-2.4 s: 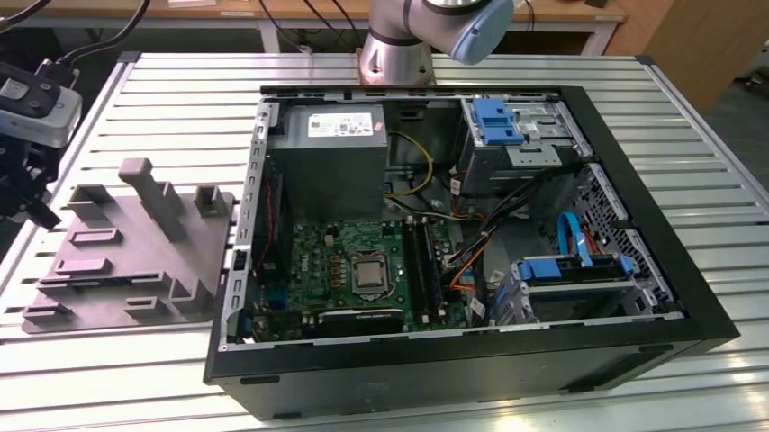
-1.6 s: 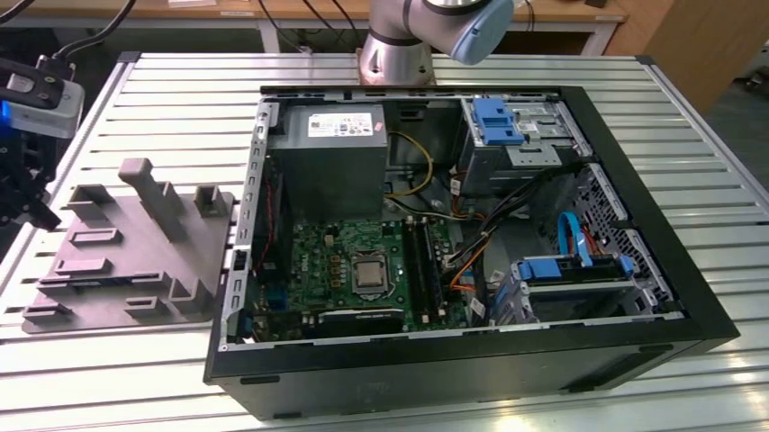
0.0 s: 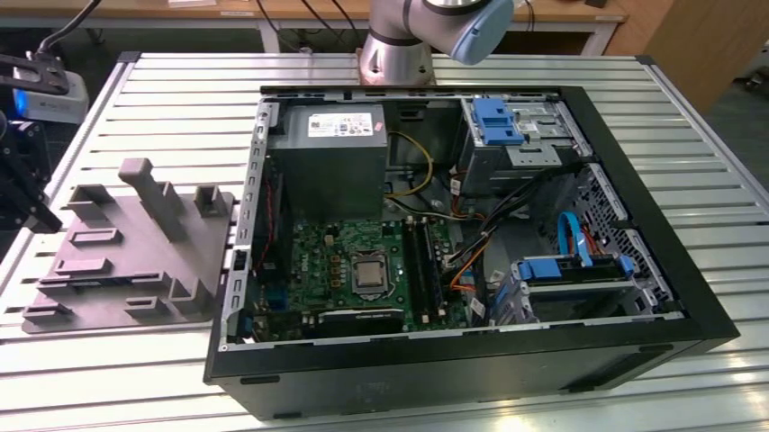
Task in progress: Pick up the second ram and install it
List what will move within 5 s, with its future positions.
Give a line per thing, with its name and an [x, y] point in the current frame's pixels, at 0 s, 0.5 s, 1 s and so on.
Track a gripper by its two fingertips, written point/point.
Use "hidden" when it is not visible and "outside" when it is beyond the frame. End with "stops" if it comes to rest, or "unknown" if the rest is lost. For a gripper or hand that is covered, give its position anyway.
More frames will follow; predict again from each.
gripper: [55, 236]/[55, 236] [56, 237]/[55, 237] [59, 239]/[59, 239] [65, 244]/[65, 244] [70, 248]/[70, 248] [72, 252]/[71, 252] [74, 256]/[74, 256] [77, 259]/[77, 259] [79, 262]/[79, 262] [80, 265]/[80, 265] [83, 269]/[83, 269]

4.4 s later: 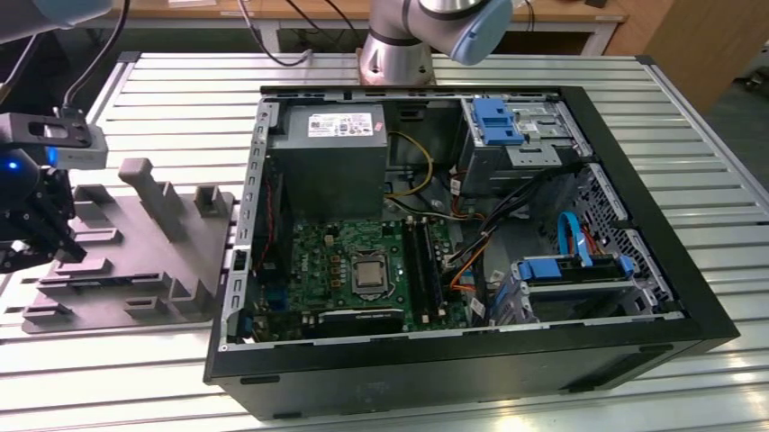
gripper: [80, 264]/[80, 265] [82, 268]/[82, 268] [85, 272]/[85, 272] [86, 276]/[86, 276] [88, 279]/[88, 279] [90, 281]/[90, 281] [91, 281]/[91, 281] [92, 280]/[90, 282] [94, 274]/[88, 289] stops

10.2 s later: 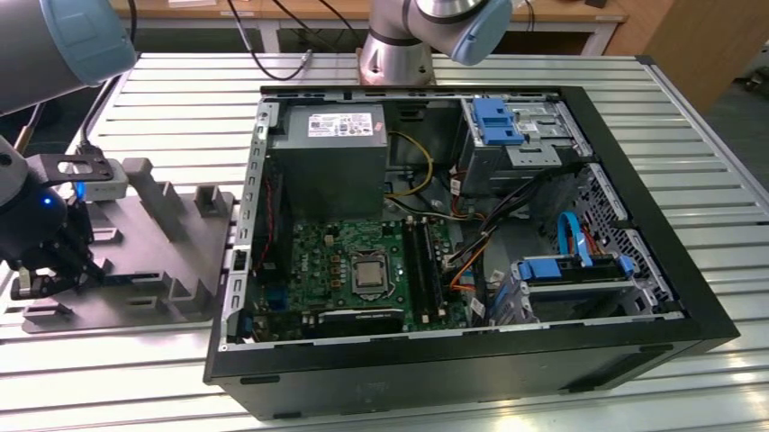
RAM stick: [114, 282] [112, 280] [111, 280] [110, 279] [109, 279] [105, 275] [99, 270] [91, 263] [79, 253] [66, 242] [53, 229]
gripper: [100, 283]/[99, 286] [98, 282]/[97, 284] [98, 282]/[97, 284] [98, 282]/[97, 284] [97, 281]/[97, 284] [93, 277]/[92, 280] [87, 272]/[86, 275] [79, 266]/[78, 268] [69, 257]/[68, 260] [56, 247]/[55, 249] [43, 236]/[42, 238]

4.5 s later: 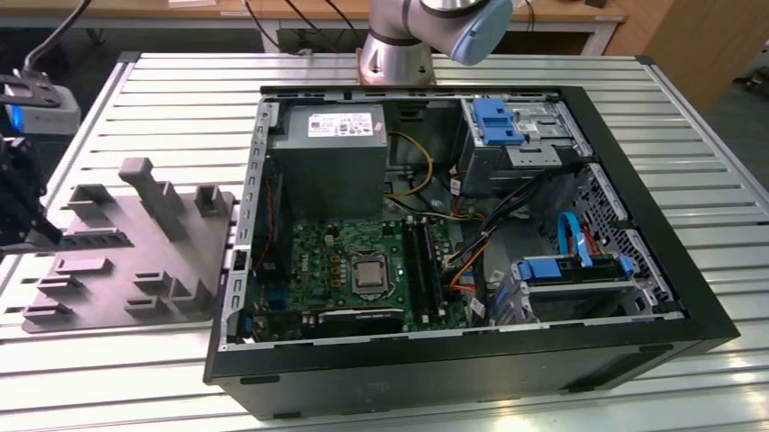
RAM stick: [66, 242] [53, 229] [39, 217] [26, 204] [12, 191] [0, 179] [0, 169] [0, 164] [0, 163] [4, 163] [9, 163]
gripper: [56, 247]/[55, 249] [43, 236]/[42, 238] [28, 223]/[26, 225] [11, 209]/[10, 212] outside outside outside outside outside outside outside

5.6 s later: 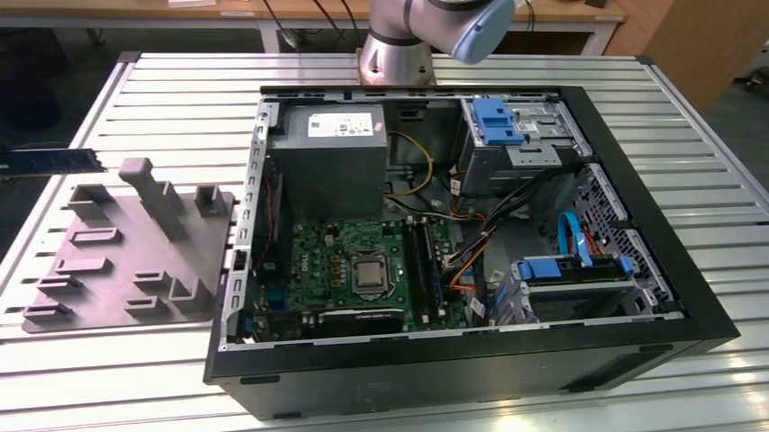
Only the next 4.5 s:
RAM stick: [14, 163] [34, 163] [55, 163] [78, 162] [102, 162] [125, 161] [152, 160] [179, 160] [207, 160] [234, 159]
gripper: [3, 169]/[2, 172] [24, 168]/[23, 171] [47, 168]/[46, 170] [71, 167]/[70, 170] [94, 167]/[93, 169] [119, 166]/[118, 169] [146, 166]/[145, 168] [173, 165]/[172, 168] [200, 165]/[200, 167] [227, 164]/[227, 167]

